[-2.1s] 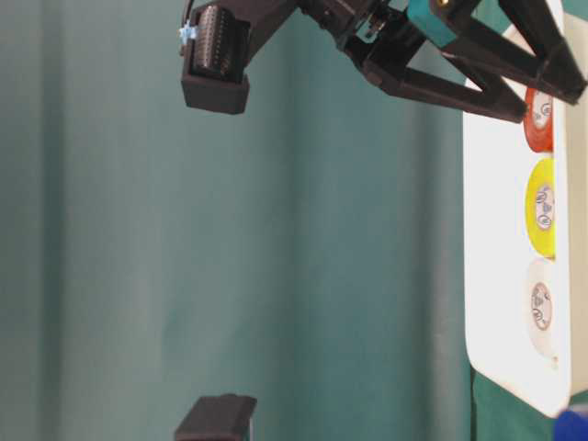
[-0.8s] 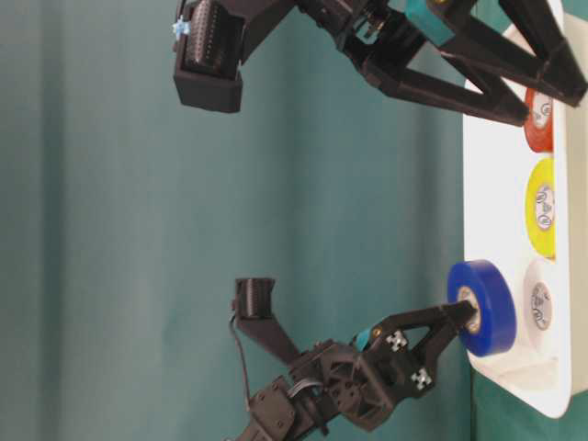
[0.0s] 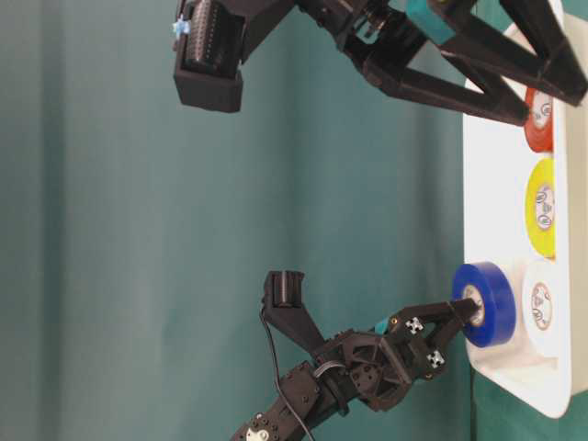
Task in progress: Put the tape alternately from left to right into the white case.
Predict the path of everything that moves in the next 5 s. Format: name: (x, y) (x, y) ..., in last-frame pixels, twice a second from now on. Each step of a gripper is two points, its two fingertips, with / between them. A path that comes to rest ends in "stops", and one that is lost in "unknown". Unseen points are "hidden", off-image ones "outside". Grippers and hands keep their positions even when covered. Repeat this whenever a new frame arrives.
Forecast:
blue tape roll: (484, 304) (485, 304) (497, 304) (508, 305) (515, 305) stops
left gripper: (477, 302)/(481, 307) (478, 302)/(482, 307) (468, 322)/(484, 325) (458, 341)/(487, 344) (459, 357)/(498, 366) (478, 369)/(525, 392) (497, 381)/(551, 418) (509, 388)/(569, 434) (512, 389)/(572, 436) (514, 388)/(574, 436) (517, 388)/(578, 433)

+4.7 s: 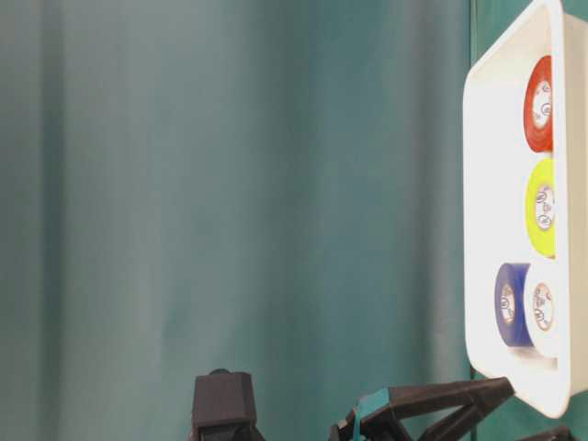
black tape roll: hidden hidden hidden hidden hidden (550, 24) (535, 45) (508, 81) (482, 117) stops
left gripper: (514, 388)/(574, 435) (520, 389)/(581, 433) (528, 393)/(586, 437) (532, 397)/(586, 439) (535, 400)/(586, 439) (539, 401)/(586, 439) (542, 401)/(586, 439) stops
right gripper: outside outside outside outside outside (533, 22)/(544, 11) (519, 44)/(528, 34) (495, 80)/(502, 73) (470, 116)/(476, 112) stops

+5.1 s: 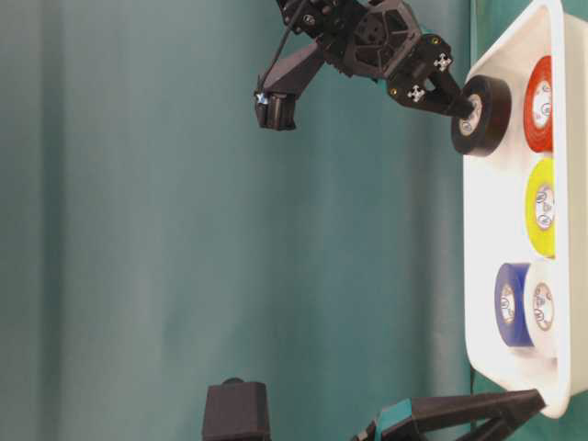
black tape roll: (481, 116) (514, 123) stops
left gripper: (545, 401)/(586, 439) (545, 401)/(586, 439) (546, 401)/(586, 439) (546, 403)/(586, 439) (549, 404)/(586, 439) (557, 408)/(586, 439) (568, 381)/(586, 418) (581, 332)/(586, 377) (586, 303)/(586, 354) outside outside
right gripper: (469, 116)/(474, 111) (477, 121)/(481, 116) (488, 110)/(492, 104) (485, 89)/(498, 79) (498, 50)/(537, 32) (520, 36)/(562, 9) (521, 36)/(563, 9) (521, 36)/(564, 8) (526, 37)/(569, 10) (534, 40)/(579, 14) (532, 45)/(577, 19)

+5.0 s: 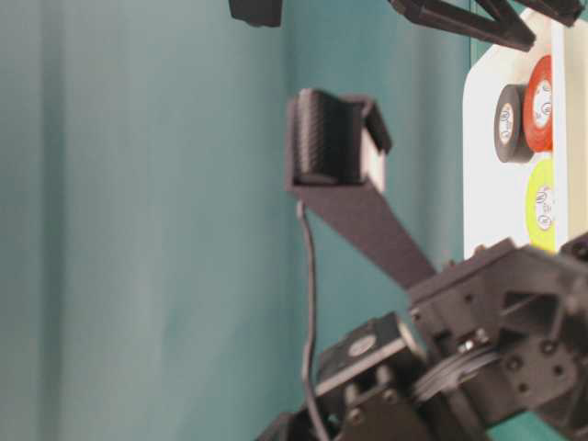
teal tape roll: hidden hidden hidden hidden hidden hidden hidden hidden (485, 204) (479, 215) (469, 234)
left gripper: outside outside outside outside outside outside outside outside (480, 204)/(484, 209) (475, 216)/(479, 221) (467, 235)/(471, 239)

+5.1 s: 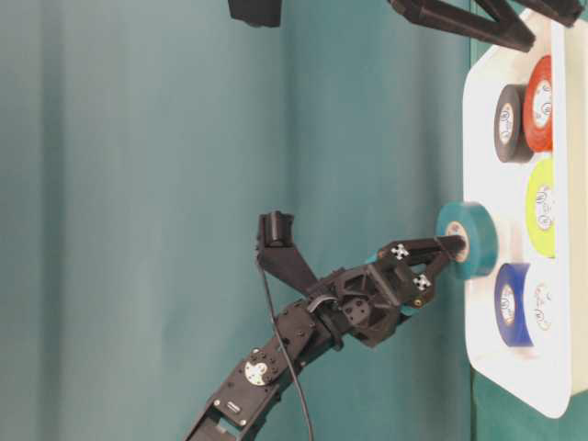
teal tape roll: (467, 240) (472, 235) (489, 223) (517, 209) stops
left gripper: (465, 241)/(469, 244) (467, 234)/(471, 237) (469, 228)/(472, 230) (470, 224)/(472, 226) (471, 243)/(476, 246) (472, 286)/(508, 288) (499, 309)/(555, 332) (501, 324)/(559, 348) (492, 356)/(549, 386) (464, 399)/(516, 434) outside
right gripper: (532, 46)/(577, 19) (531, 46)/(576, 20) (531, 47)/(576, 20) (531, 47)/(576, 20) (531, 47)/(576, 20) (531, 47)/(576, 20) (531, 47)/(576, 20) (531, 47)/(576, 20) (516, 41)/(559, 16) (502, 12)/(541, 2) outside

